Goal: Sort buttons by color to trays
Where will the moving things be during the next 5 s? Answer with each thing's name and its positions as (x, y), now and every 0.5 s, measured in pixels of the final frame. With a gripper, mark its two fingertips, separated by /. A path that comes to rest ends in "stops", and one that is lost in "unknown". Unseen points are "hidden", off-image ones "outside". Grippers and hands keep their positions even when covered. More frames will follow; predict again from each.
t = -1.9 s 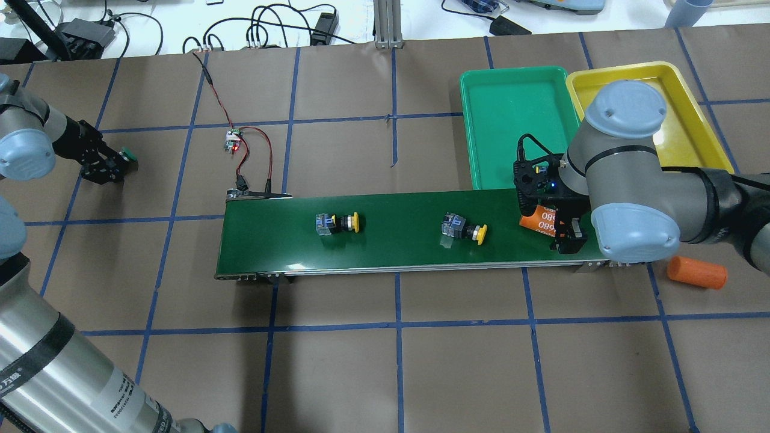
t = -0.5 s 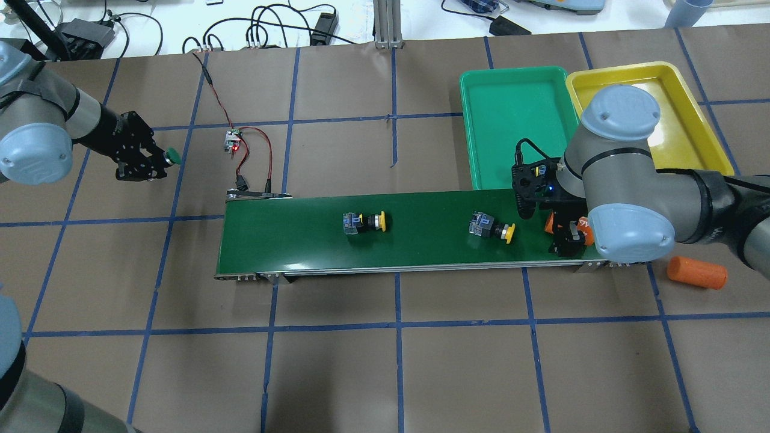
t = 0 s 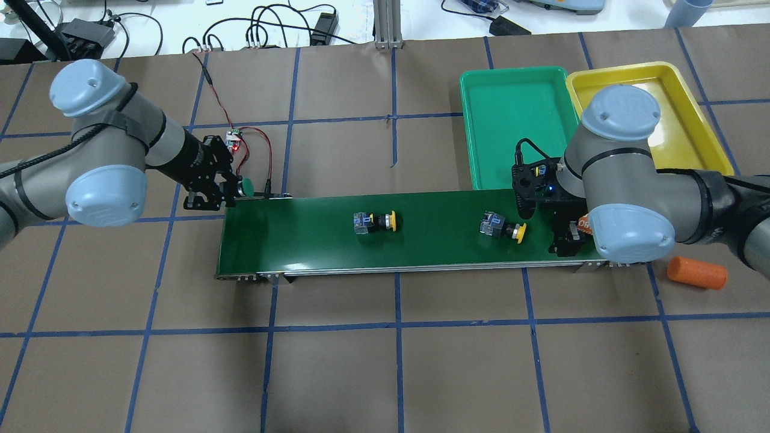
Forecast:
green-capped push button: (232, 189) (259, 221) (267, 235) (277, 235) (286, 234) (296, 233) (306, 233) (316, 232) (327, 232) (337, 232) (347, 231)
yellow-capped push button: (503, 229) (513, 227) (523, 227) (532, 227) (538, 221) (555, 197) (599, 165) (632, 158) (639, 162) (647, 166) hidden
yellow-capped push button: (375, 223) (384, 221) (394, 221) (404, 221) (414, 221) (424, 220) (434, 220) (445, 219) (455, 219) (464, 219) (476, 217)
orange cylinder with white print: (584, 225) (593, 223) (603, 221) hidden hidden hidden (672, 219) (703, 230) (709, 239) (715, 248) (715, 248)
robot's left gripper: (230, 201)/(235, 182) (260, 234)/(266, 214) (253, 250)/(262, 217) (241, 225)/(251, 182) (213, 192)/(232, 149) (206, 187)/(232, 144) (200, 176)/(234, 139) (192, 165)/(233, 135) (210, 150)/(256, 124) (219, 166)/(269, 141) (202, 144)/(259, 131)
robot's right gripper: (552, 249)/(545, 209) (552, 249)/(544, 209) (551, 249)/(543, 210) (549, 248)/(542, 211) (546, 236)/(543, 219) (551, 208)/(548, 193) (600, 169)/(595, 154) (654, 167)/(648, 154) (666, 172)/(655, 152) (660, 172)/(648, 146) (640, 180)/(627, 145)

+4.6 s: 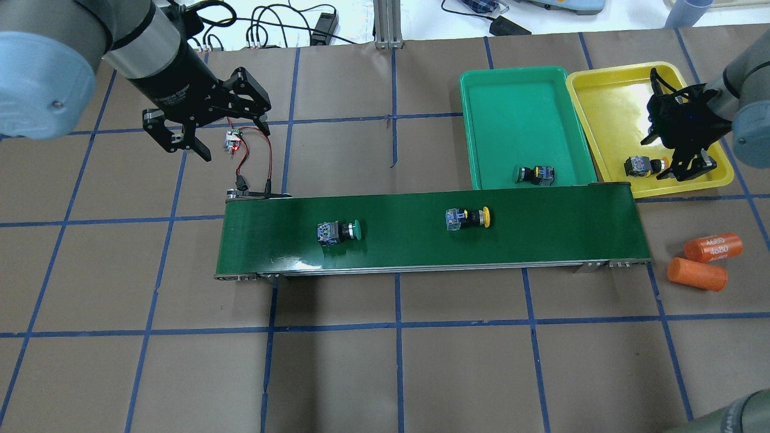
green-capped push button: (339, 231) (350, 230) (361, 230) (370, 230) (380, 230) (392, 230) (403, 229) (414, 228) (424, 227) (435, 227) (447, 227)
yellow-capped push button: (468, 218) (479, 217) (490, 217) (499, 216) (509, 216) (521, 214) (530, 210) (550, 187) (582, 143) (623, 144) (636, 144)
robot's left gripper: (213, 156)/(265, 132) (189, 142)/(248, 135) (176, 148)/(237, 146) (178, 147)/(238, 144) (178, 141)/(237, 135) (178, 145)/(239, 141) (176, 164)/(239, 161) (163, 166)/(229, 163) (148, 154)/(217, 151) stops
robot's right gripper: (659, 176)/(646, 145) (626, 181)/(614, 144) (572, 206)/(563, 168) (546, 233)/(537, 195) (542, 241)/(532, 202) (541, 239)/(531, 201) (541, 229)/(536, 207) (551, 194)/(548, 179) (592, 151)/(589, 138) (645, 150)/(640, 137) (655, 155)/(647, 133)

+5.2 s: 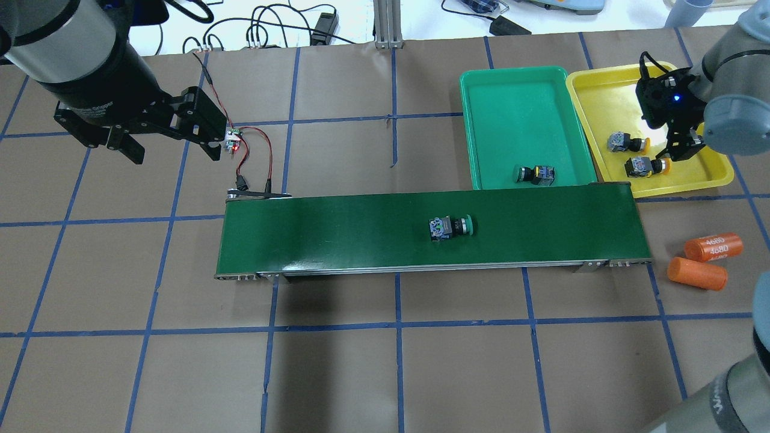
green-capped push button: (451, 226) (462, 226) (473, 226) (482, 225) (493, 225) (503, 224) (512, 222) (522, 200) (532, 171) (543, 142) (546, 142)
robot's right gripper: (658, 156)/(647, 123) (648, 175)/(634, 135) (618, 220)/(602, 176) (578, 229)/(563, 186) (553, 240)/(539, 197) (532, 241)/(521, 199) (529, 237)/(520, 202) (531, 207)/(527, 190) (542, 136)/(538, 121) (554, 126)/(549, 103) (557, 117)/(549, 83)

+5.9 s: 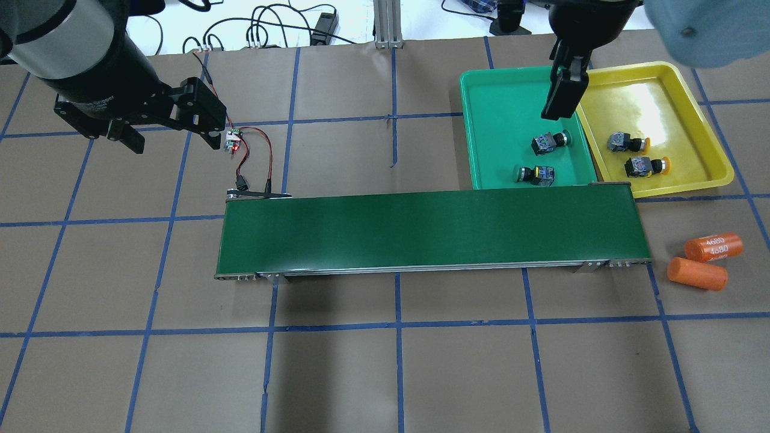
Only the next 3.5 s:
robot's right gripper: (548, 116)/(557, 63) (558, 107)/(572, 49) (566, 106)/(577, 48) (537, 88)/(570, 37) (529, 75)/(589, 48) (528, 77)/(598, 70) (523, 84)/(594, 83) (522, 99)/(592, 99)

